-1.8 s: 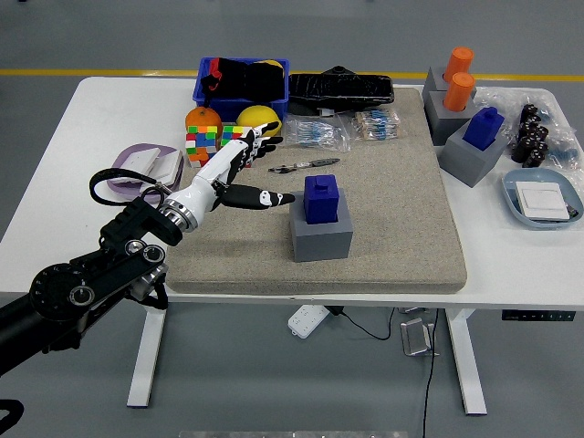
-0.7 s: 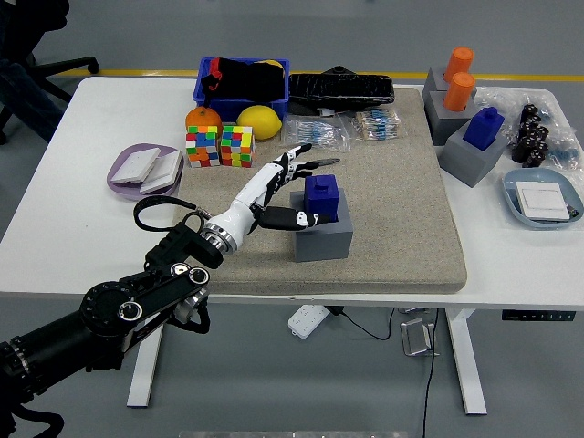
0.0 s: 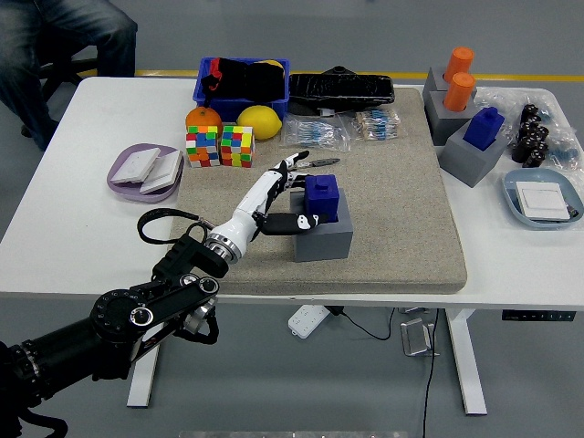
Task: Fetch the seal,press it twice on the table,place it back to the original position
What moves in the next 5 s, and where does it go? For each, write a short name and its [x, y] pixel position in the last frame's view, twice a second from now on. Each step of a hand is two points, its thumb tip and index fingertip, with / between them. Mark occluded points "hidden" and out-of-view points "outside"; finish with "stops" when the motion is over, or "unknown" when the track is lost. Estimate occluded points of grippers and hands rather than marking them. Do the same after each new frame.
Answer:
blue square seal: [321, 199] [321, 199] [320, 197] [322, 196] [306, 173] [275, 146] [250, 173] [236, 198] [230, 209] [235, 194] [284, 172]
white and black robot hand: [327, 218]/[308, 153] [326, 216]/[310, 154] [325, 209]/[308, 151] [326, 205]/[311, 151] [310, 181]/[291, 128] [280, 152]/[255, 101] [257, 178]/[234, 129] [242, 203]/[222, 156] [236, 217]/[217, 173] [240, 205]/[220, 160] [287, 186]/[275, 132]

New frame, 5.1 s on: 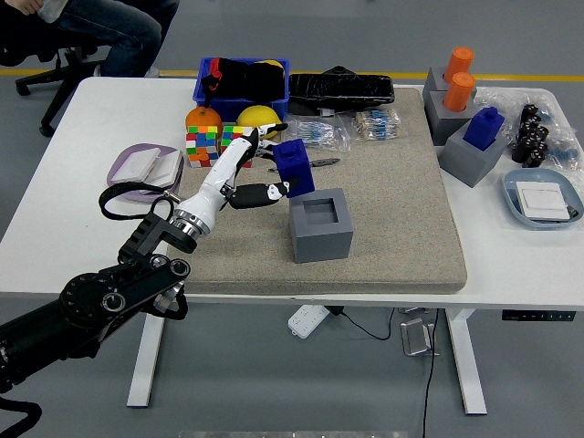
blue square seal: [294, 168] [321, 185] [325, 194] [321, 197] [321, 196] [321, 196] [321, 198] stops
white and black robot hand: [297, 182]/[287, 126] [322, 199]/[321, 143] [327, 206]/[326, 151] [324, 209]/[323, 155] [324, 207]/[323, 154] [323, 207]/[325, 153] [324, 211]/[326, 157] [325, 214]/[328, 161] [324, 218]/[328, 160] [322, 222]/[326, 159] [325, 212]/[319, 149]

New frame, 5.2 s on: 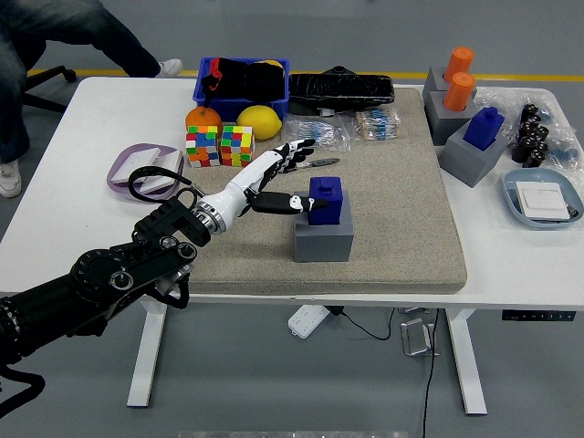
white and black robot hand: [327, 203]/[314, 141] [270, 114]/[264, 97] [179, 70]/[156, 53] [123, 73]/[88, 43] [98, 67]/[59, 37] [87, 53]/[48, 22] [85, 42]/[46, 11] [86, 38]/[48, 7] [87, 41]/[49, 10] [89, 45]/[51, 15] [93, 47]/[57, 16]

